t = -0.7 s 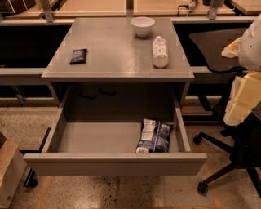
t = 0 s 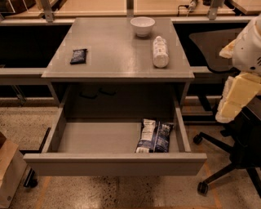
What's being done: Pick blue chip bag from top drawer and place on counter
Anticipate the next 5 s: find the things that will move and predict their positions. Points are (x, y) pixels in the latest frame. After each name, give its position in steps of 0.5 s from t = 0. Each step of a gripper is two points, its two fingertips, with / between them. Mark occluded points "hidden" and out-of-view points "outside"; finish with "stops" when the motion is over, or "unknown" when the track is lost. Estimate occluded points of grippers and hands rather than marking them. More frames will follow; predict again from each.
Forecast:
robot gripper: (222, 120)/(227, 83) (214, 117)/(220, 84) (207, 115)/(213, 85) (184, 124)/(192, 97) (169, 130)/(176, 106) (157, 134)/(162, 112) (147, 134)/(153, 114) (136, 135)/(141, 116) (132, 139)/(141, 120) (133, 143)/(146, 125) (136, 137)/(145, 122)

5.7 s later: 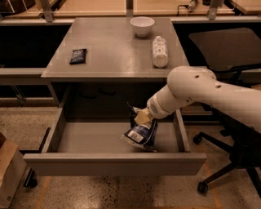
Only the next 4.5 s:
blue chip bag: (142, 128) (142, 115) (145, 101) (145, 91) (142, 86) (135, 64) (127, 44) (122, 35) (119, 33) (120, 48)
robot gripper: (137, 122)/(141, 114) (138, 107)/(141, 100) (139, 93)/(143, 85) (140, 83)/(144, 75) (138, 78)/(142, 70) (132, 56)/(136, 49) (126, 36)/(130, 29) (120, 27)/(125, 22) (118, 24)/(123, 19) (109, 31)/(118, 25)

